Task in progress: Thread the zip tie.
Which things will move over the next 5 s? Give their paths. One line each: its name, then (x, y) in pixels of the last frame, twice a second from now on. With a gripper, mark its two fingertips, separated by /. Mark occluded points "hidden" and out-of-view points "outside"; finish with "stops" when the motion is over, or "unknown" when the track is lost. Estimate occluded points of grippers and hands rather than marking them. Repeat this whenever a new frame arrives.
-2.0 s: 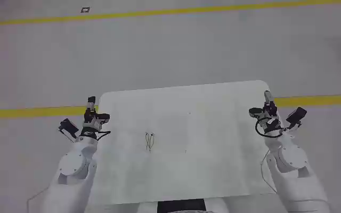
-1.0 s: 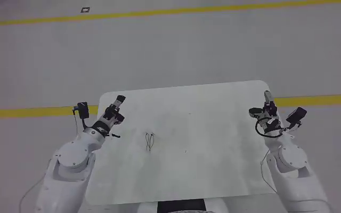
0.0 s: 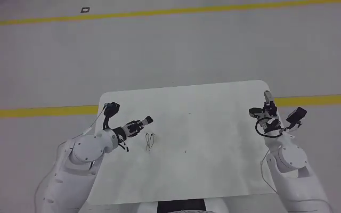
robot's left gripper: (132, 129)/(151, 119) (135, 135)/(158, 131) (133, 136)/(158, 134) (133, 136)/(159, 136) (135, 131)/(162, 135) (133, 134)/(160, 140) (133, 134)/(160, 141) (130, 136)/(157, 142) (130, 135)/(156, 141) (131, 135)/(158, 141) (134, 135)/(157, 143)

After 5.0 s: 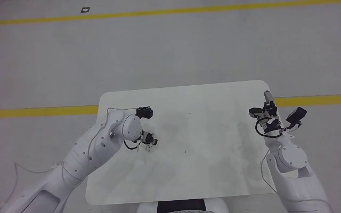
robot's left gripper: (134, 135)/(157, 143) (139, 137)/(153, 142) (144, 140)/(152, 142) (146, 140)/(150, 141) (147, 140)/(151, 141) (148, 140)/(152, 141) (149, 140)/(152, 141) (146, 140)/(153, 142) (149, 141)/(150, 141) (149, 137)/(149, 137) (147, 135)/(147, 135)

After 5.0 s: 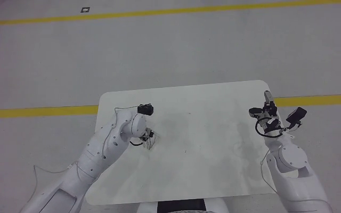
black zip tie: (149, 138) (149, 141) (148, 142) (147, 143) (146, 145) (142, 131) (139, 117) (132, 103) (126, 95) (123, 94) (122, 95)
robot's left gripper: (147, 135)/(147, 135) (151, 137)/(151, 137) (149, 139)/(149, 139) (147, 140)/(147, 140) (147, 141)/(147, 142) (145, 129)/(145, 129) (142, 116)/(142, 117) (134, 99)/(134, 99) (127, 91)/(128, 92) stops

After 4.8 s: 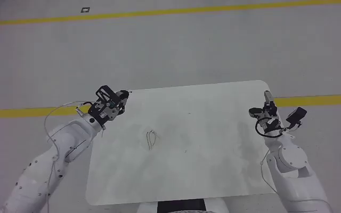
black zip tie: (123, 94) (121, 96) (121, 96) (121, 96) (121, 96) (121, 96) (130, 100) (135, 103) (135, 102) stops
robot's left gripper: (127, 92)/(127, 93) (126, 94)/(127, 94) (126, 94)/(127, 94) (126, 94)/(127, 94) (126, 94)/(127, 94) (126, 94)/(127, 94) (134, 97)/(134, 98) (140, 101)/(141, 101) stops
robot's right gripper: (268, 90)/(253, 109) (268, 90)/(253, 109) (259, 87)/(248, 105) (232, 86)/(230, 102) (221, 82)/(219, 98) (202, 84)/(204, 103) (192, 89)/(194, 110) (175, 90)/(179, 112) (175, 90)/(179, 112) (170, 91)/(173, 114) (144, 97)/(154, 123)

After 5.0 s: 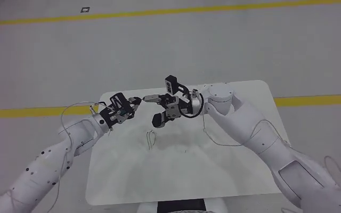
robot's right gripper: (144, 97)/(154, 123) (145, 94)/(154, 122) (148, 94)/(155, 124) (143, 84)/(150, 116) (145, 81)/(151, 112) (145, 81)/(151, 111) (144, 88)/(149, 108) (144, 96)/(146, 103) (143, 96)/(145, 101) stops

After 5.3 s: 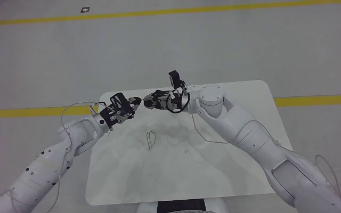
black zip tie: (134, 100) (135, 100) (140, 99) (145, 99) (153, 97) (163, 94) (173, 91) (173, 96) (171, 97) (166, 100) (157, 103)
robot's left gripper: (140, 99)/(140, 99) (140, 99)/(140, 99) (136, 93)/(144, 106) (127, 86)/(146, 116) (119, 86)/(142, 109) (123, 91)/(144, 110) (119, 94)/(136, 101) (125, 101)/(129, 98) (130, 111)/(119, 103) (137, 114)/(122, 103) (143, 116)/(127, 105)
robot's right gripper: (143, 99)/(144, 100) (144, 98)/(144, 98) (145, 98)/(145, 99) (150, 98)/(150, 99) (157, 95)/(157, 95) (161, 94)/(161, 94) (175, 90)/(175, 90) (174, 95)/(175, 96) (174, 97)/(174, 97) (169, 101)/(170, 102) (161, 103)/(161, 103)

